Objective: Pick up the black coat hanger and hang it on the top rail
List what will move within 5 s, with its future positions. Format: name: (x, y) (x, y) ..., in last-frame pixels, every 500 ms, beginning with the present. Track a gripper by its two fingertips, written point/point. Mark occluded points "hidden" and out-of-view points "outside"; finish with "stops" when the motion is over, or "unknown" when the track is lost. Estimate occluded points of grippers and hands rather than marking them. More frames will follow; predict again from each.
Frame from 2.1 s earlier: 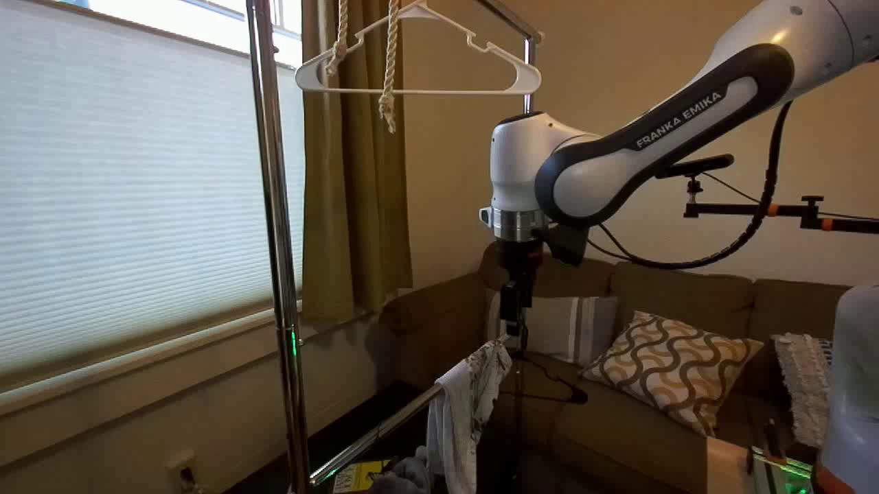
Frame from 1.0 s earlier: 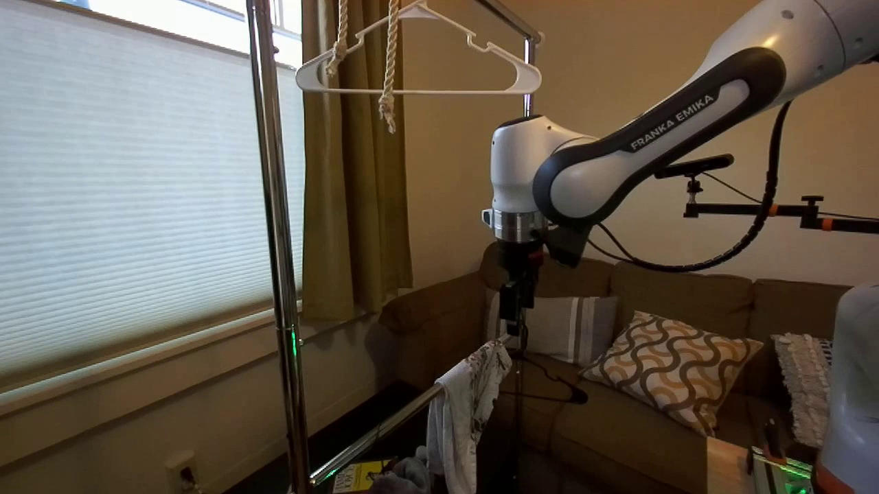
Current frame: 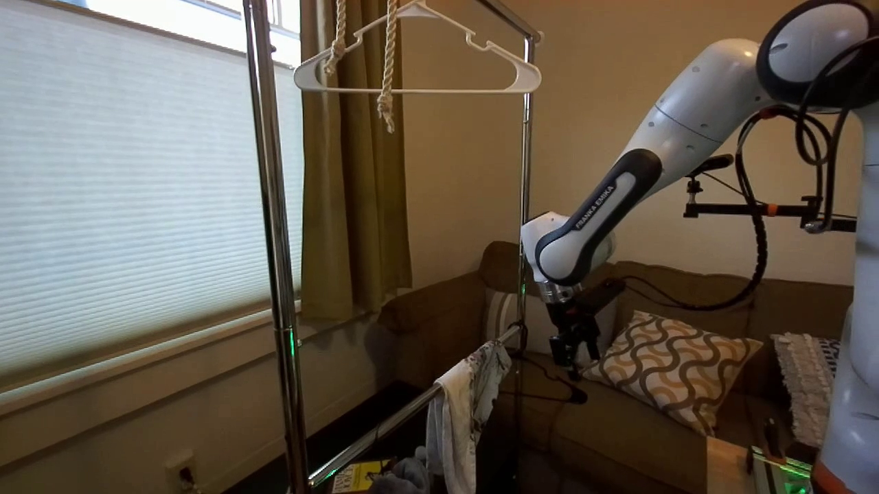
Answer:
gripper: (595, 359)/(577, 379) (589, 356)/(571, 376) (610, 371)/(601, 389) (626, 368)/(628, 385) (607, 368)/(608, 382) (602, 363)/(602, 373) (596, 364)/(596, 374) (585, 380)/(588, 391) (574, 395)/(577, 404) (583, 400)/(584, 401) (578, 394)/(578, 395)

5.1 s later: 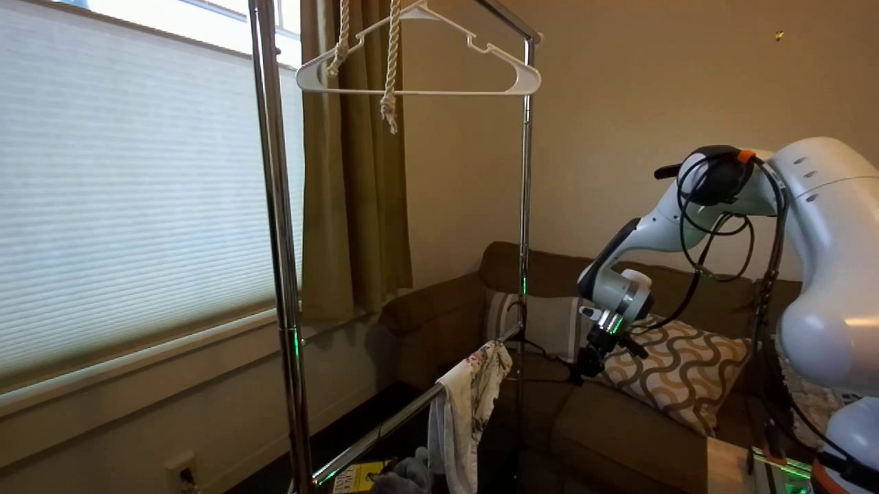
black coat hanger: (518, 357) (553, 359) (589, 366) (593, 350) (564, 284) (560, 220) (556, 155) (554, 128) (551, 100) (543, 90) (536, 74)
gripper: (577, 385)/(578, 386) (616, 371)/(618, 373) (671, 368)/(673, 370) (663, 370)/(664, 372) (626, 326)/(625, 326) (609, 271)/(608, 271) (605, 213)/(604, 214) (599, 200)/(598, 201) (594, 158)/(593, 159) (587, 149)/(586, 149) (576, 136)/(575, 137)

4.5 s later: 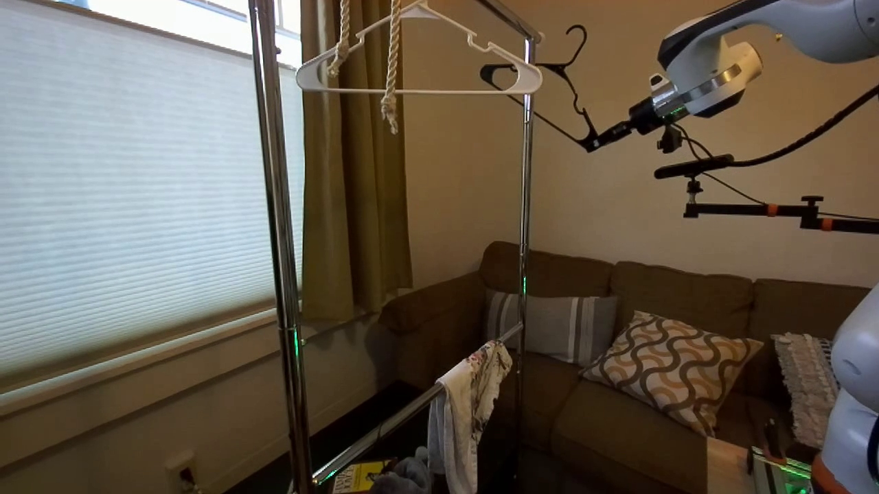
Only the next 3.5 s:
black coat hanger: (544, 91) (536, 75) (524, 81) (515, 88) (517, 95) (525, 99) (537, 98) (544, 96)
gripper: (588, 150)/(587, 151) (577, 136)/(575, 137) (562, 140)/(561, 140) (557, 144)/(556, 144) (558, 148)/(556, 149) (569, 150)/(561, 151) (600, 202)/(591, 209) (610, 253)/(608, 262)

